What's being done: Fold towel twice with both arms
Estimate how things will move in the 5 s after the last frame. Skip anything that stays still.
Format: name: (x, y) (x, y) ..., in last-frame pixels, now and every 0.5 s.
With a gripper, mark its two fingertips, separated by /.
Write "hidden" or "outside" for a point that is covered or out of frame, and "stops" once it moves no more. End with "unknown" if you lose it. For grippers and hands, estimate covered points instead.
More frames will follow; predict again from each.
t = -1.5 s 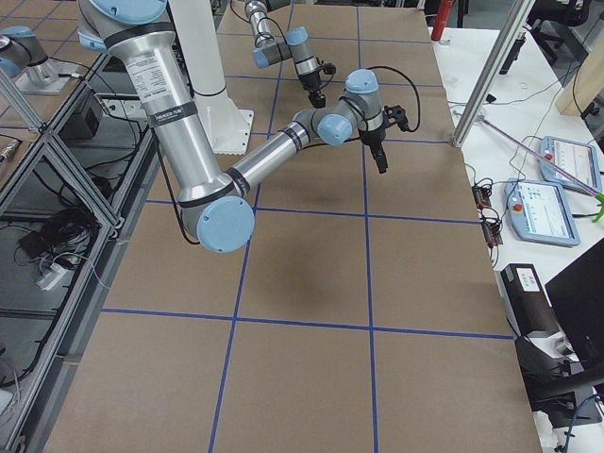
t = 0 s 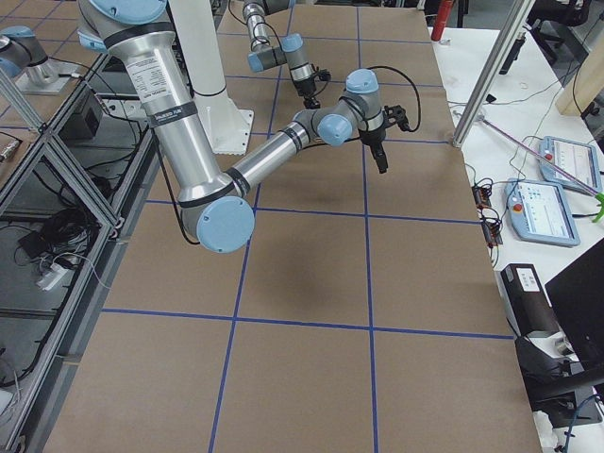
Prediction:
robot's left gripper: (319, 123)/(319, 123) (320, 125)/(323, 126) (317, 119)/(324, 123) (319, 94)/(323, 102) (337, 51)/(335, 64) (355, 8)/(350, 21) outside outside outside stops
robot's right gripper: (375, 153)/(383, 172) (375, 153)/(383, 171) (375, 154)/(383, 173) (382, 164)/(388, 184) (385, 202)/(394, 224) (377, 266)/(389, 295) (356, 312)/(364, 347) (340, 325)/(345, 361) (337, 326)/(341, 362) (328, 333)/(332, 370) (332, 331)/(336, 367)

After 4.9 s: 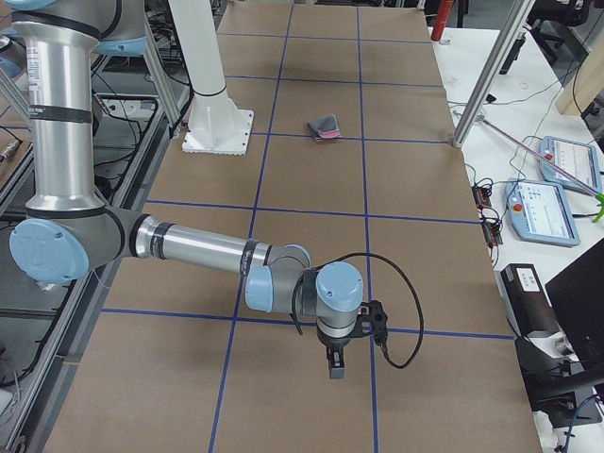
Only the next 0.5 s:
robot's right gripper: (331, 332)/(335, 368) (341, 318)/(344, 354)

